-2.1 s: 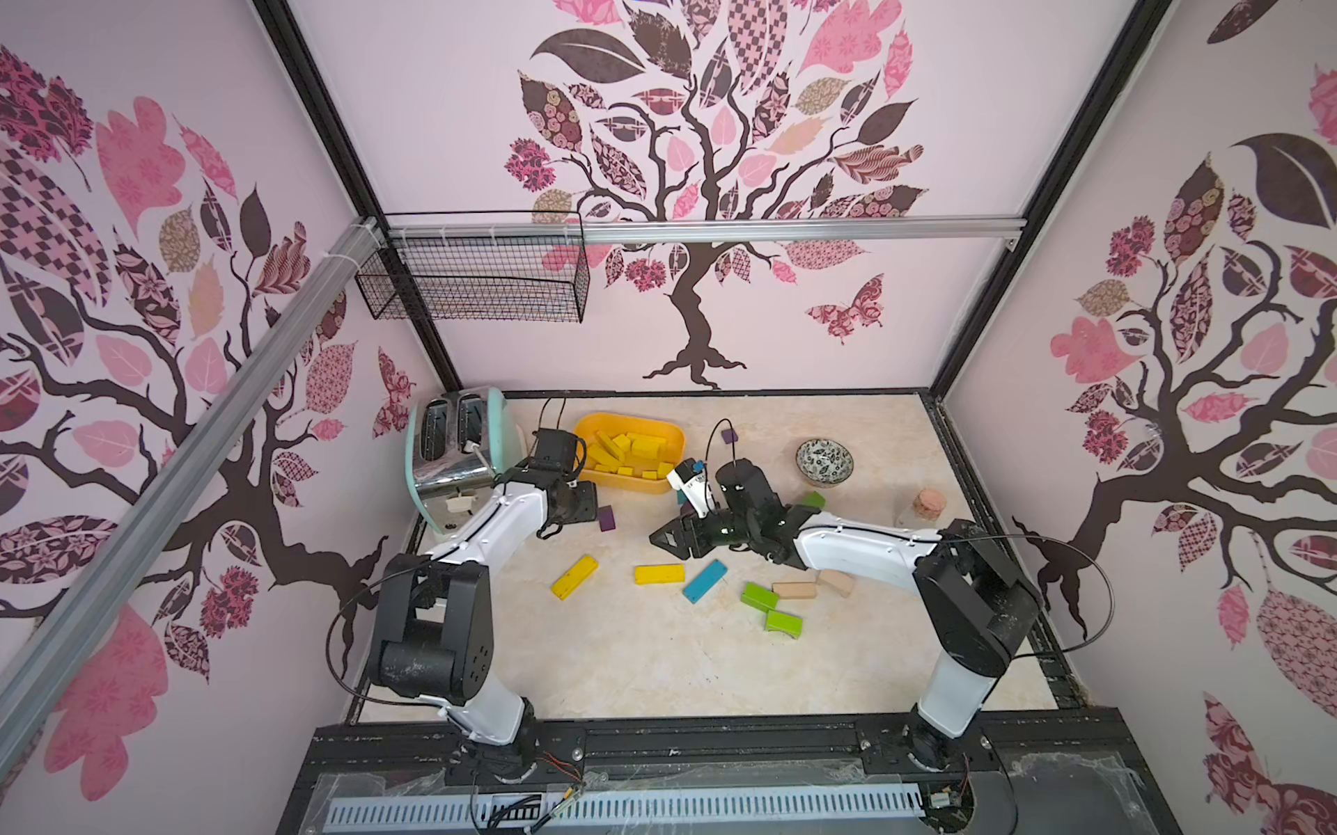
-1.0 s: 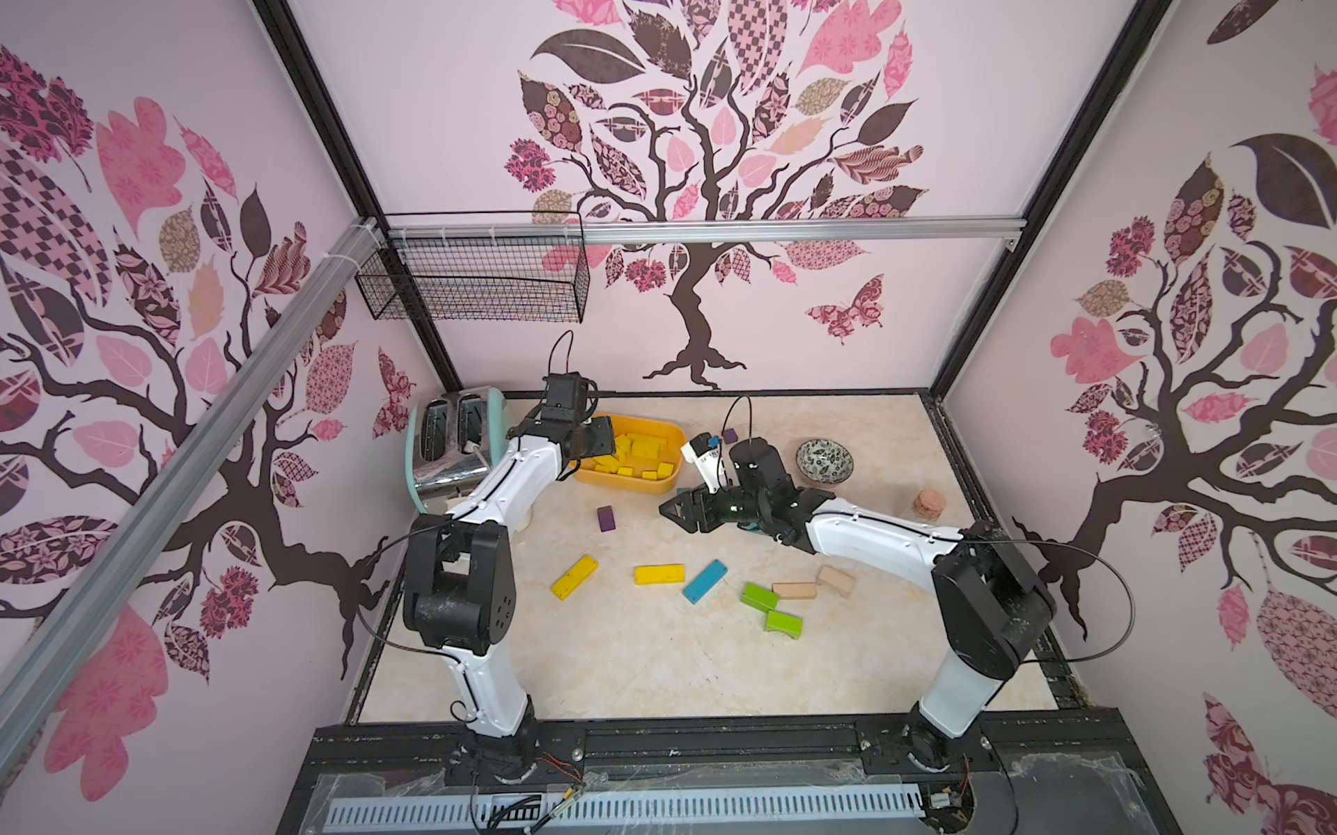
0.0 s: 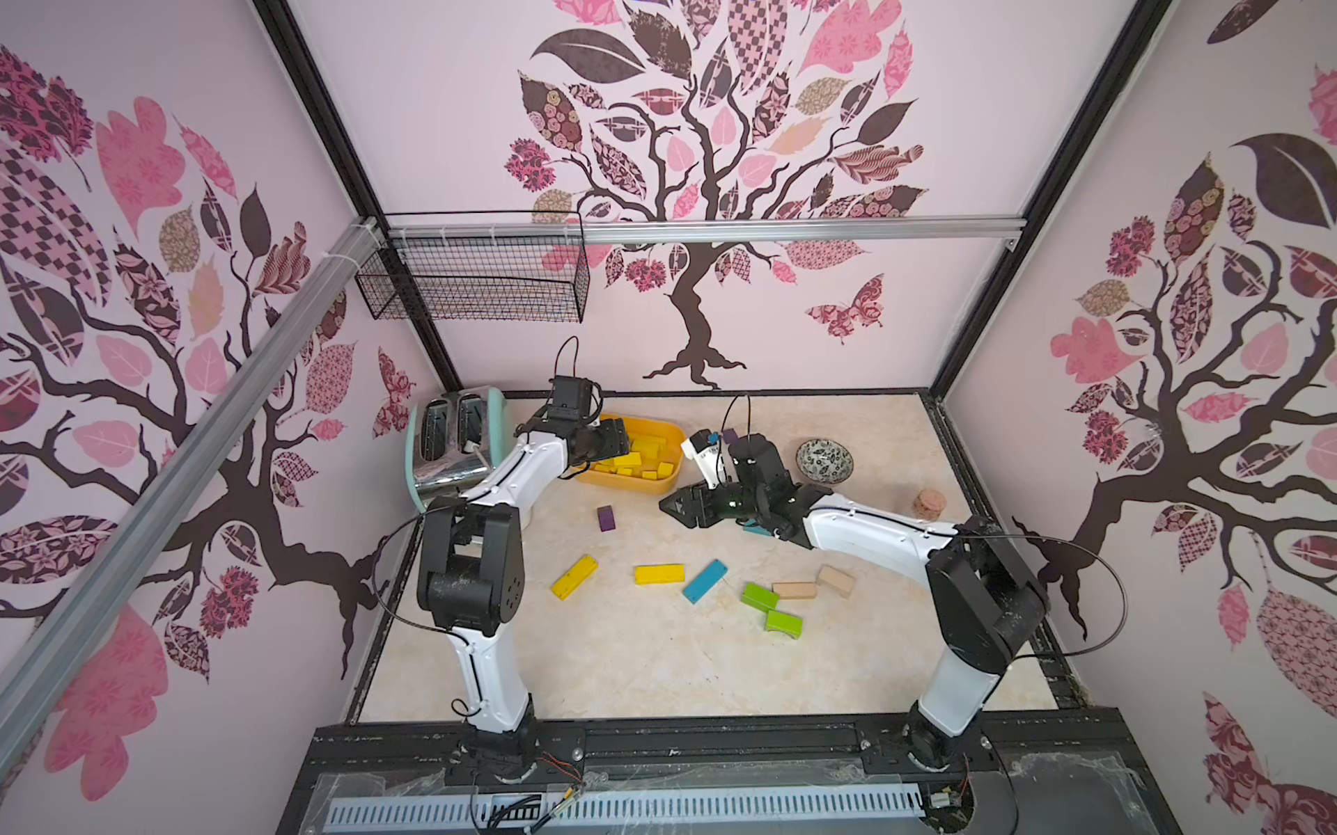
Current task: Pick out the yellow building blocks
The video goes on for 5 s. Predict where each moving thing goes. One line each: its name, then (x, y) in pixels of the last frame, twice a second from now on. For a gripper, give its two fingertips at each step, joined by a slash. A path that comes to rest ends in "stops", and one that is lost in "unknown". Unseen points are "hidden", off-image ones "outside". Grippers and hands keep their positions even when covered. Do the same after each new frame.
robot's left gripper: (594, 446)/(626, 438) (585, 458)/(619, 449) (586, 517)/(620, 509) (596, 543)/(636, 549) (575, 555)/(616, 563) (570, 555)/(609, 559) (573, 563)/(608, 564) (569, 562)/(606, 563) (565, 561)/(603, 563) (562, 556)/(601, 557) (559, 551)/(598, 552)
robot's right gripper: (660, 505)/(677, 498) (655, 489)/(672, 482) (626, 481)/(646, 471) (624, 486)/(651, 472) (631, 513)/(657, 496) (646, 524)/(671, 509) (653, 568)/(671, 549) (649, 590)/(656, 563) (657, 594)/(662, 568) (659, 583)/(660, 567) (652, 558)/(655, 540)

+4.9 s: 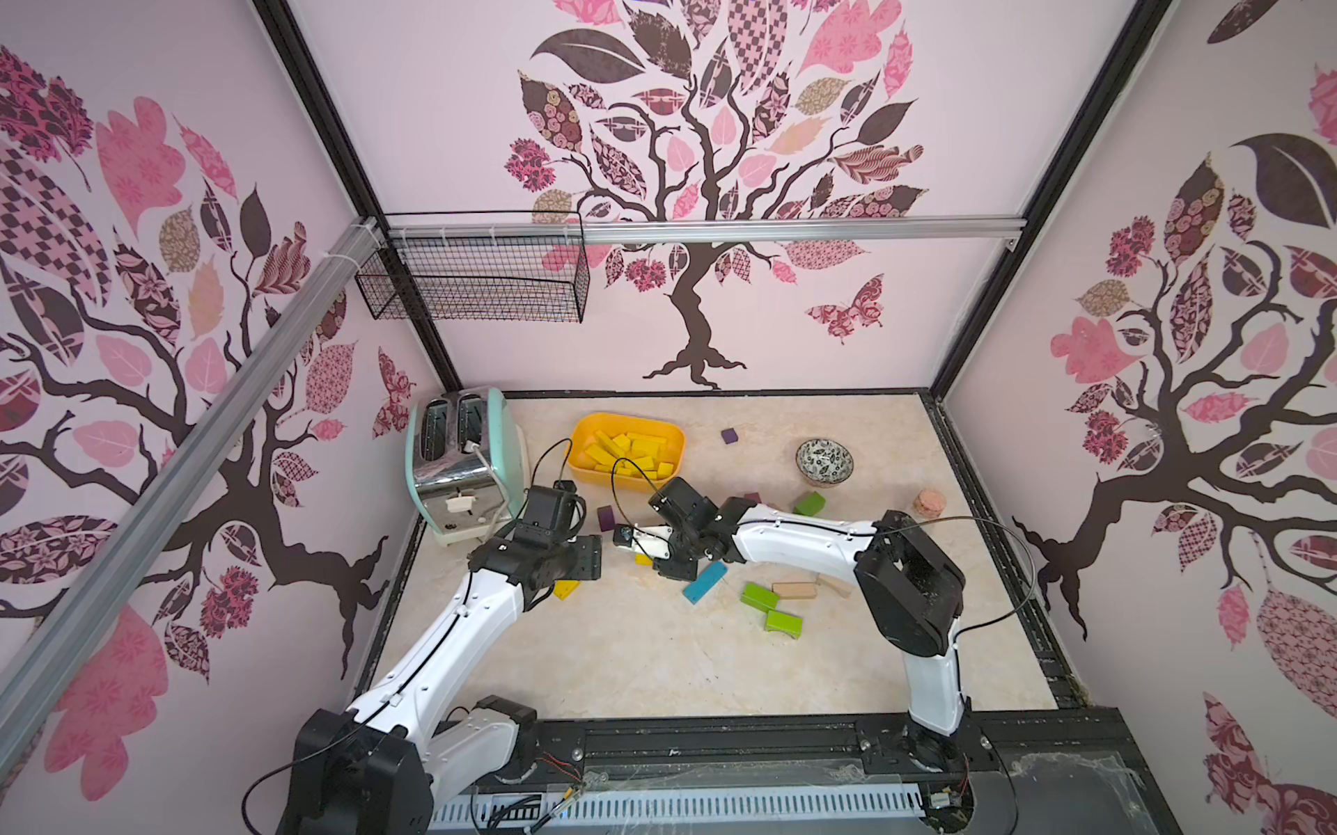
long yellow block: (658, 562) (652, 520) hidden hidden (608, 445) stops
robot's left gripper: (559, 553)/(598, 554) (562, 546)/(601, 546) (579, 508)/(617, 507) (571, 504)/(608, 500) (572, 508)/(609, 503) (562, 527)/(600, 523) (555, 547)/(592, 544) (555, 566)/(588, 563) (570, 579)/(595, 578) (570, 579)/(595, 579) (557, 574)/(588, 574)
robot's right gripper: (656, 566)/(658, 549) (648, 523)/(654, 506) (641, 467)/(650, 453) (633, 446)/(646, 426) (646, 436)/(661, 416) (661, 470)/(679, 447) (668, 532)/(682, 510) (664, 572)/(674, 549) (660, 574)/(670, 550) stops

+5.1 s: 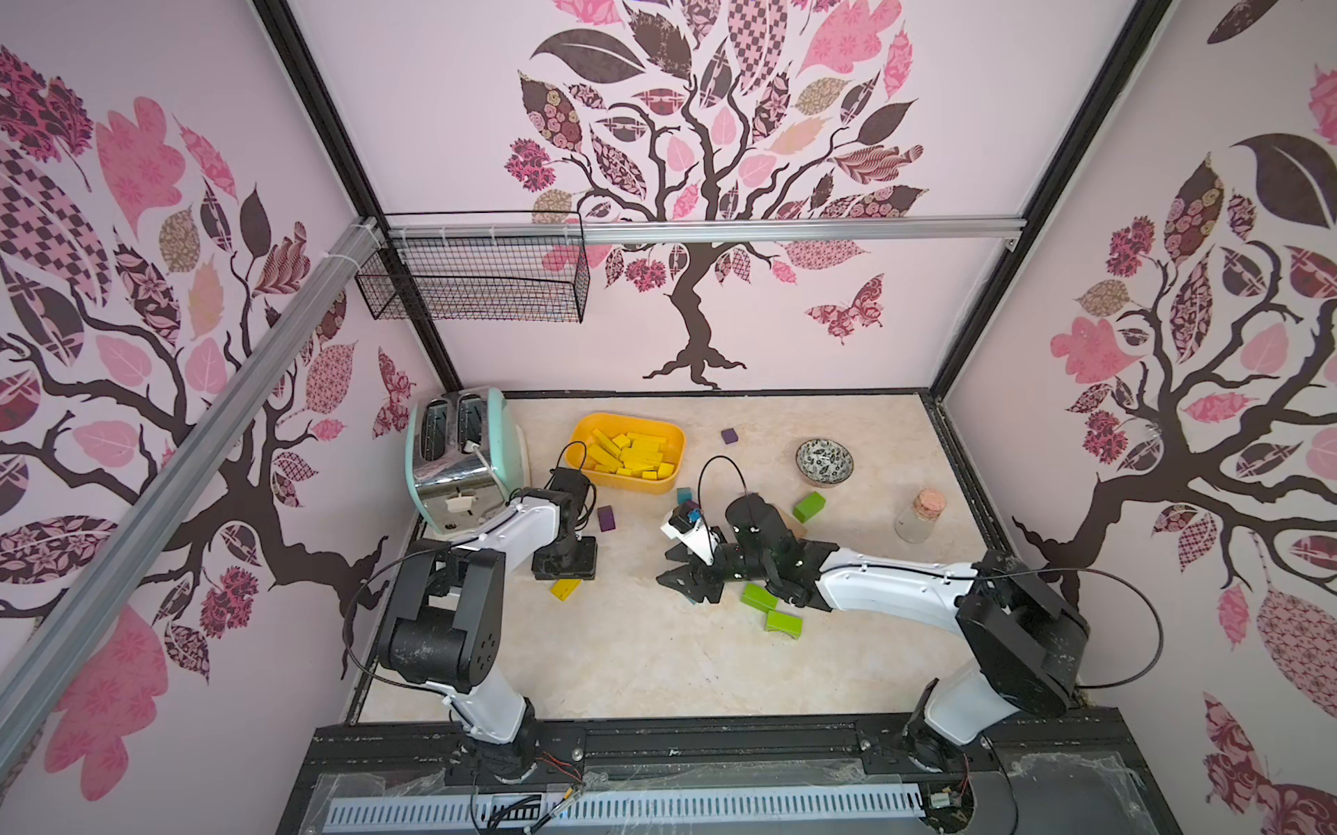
long yellow block: (572, 578) (575, 580) (581, 578) (591, 533) (601, 491) (610, 449) stops
robot's left gripper: (558, 575)/(587, 575) (565, 578)/(588, 578) (574, 577)/(589, 577) (587, 496)/(602, 495) (598, 462)/(612, 460) (602, 439)/(616, 437) (598, 428)/(618, 424) (590, 418)/(612, 414) (552, 434)/(577, 432) (527, 500)/(554, 498) (523, 505)/(549, 503)
robot's right gripper: (657, 581)/(666, 558) (653, 579)/(662, 556) (650, 577)/(659, 554) (646, 556)/(658, 536) (652, 519)/(669, 503) (653, 498)/(671, 484) (655, 495)/(673, 481) (655, 495)/(674, 481) (707, 455)/(729, 444) (847, 482)/(877, 482) (843, 513)/(873, 510)

